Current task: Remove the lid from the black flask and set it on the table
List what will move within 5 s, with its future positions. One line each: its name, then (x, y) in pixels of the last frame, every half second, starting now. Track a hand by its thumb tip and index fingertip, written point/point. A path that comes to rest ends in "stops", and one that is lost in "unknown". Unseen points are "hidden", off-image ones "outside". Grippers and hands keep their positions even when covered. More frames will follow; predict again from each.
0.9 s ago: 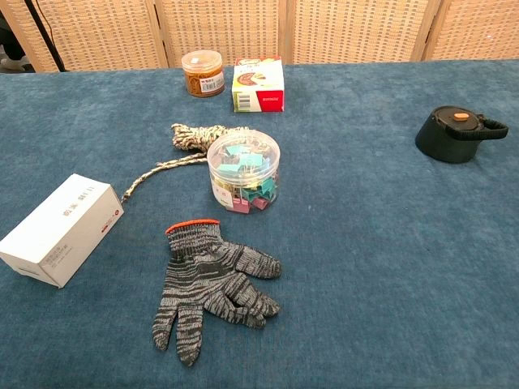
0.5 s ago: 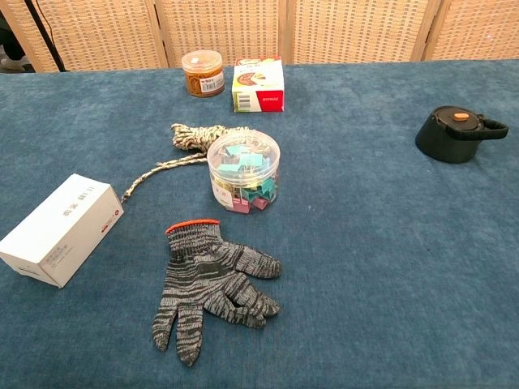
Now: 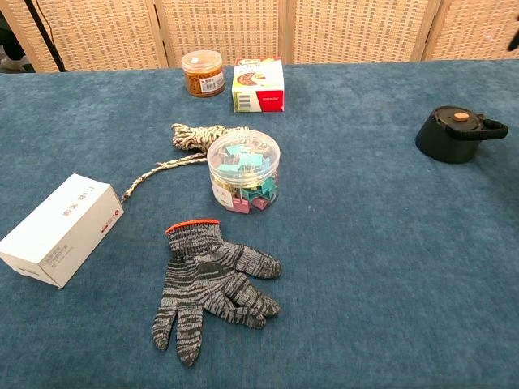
black lid with orange knob: (458, 119) (458, 119) (458, 119) (458, 119) (458, 119) (458, 118) (457, 117) (457, 111) (457, 98) (497, 127) (517, 164)
right robot hand: outside (465, 105)/(450, 83) (463, 113)/(454, 96) (460, 119)/(455, 106) (459, 121)/(457, 110) (458, 121)/(458, 111) (457, 119)/(457, 109) (457, 112)/(458, 102) (459, 97)/(458, 87) (506, 126)/(500, 115) outside

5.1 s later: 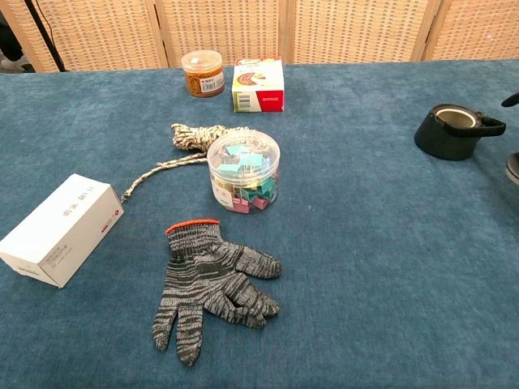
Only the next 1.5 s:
black lid with orange knob: (517, 171) (517, 207) (517, 215) (517, 215)

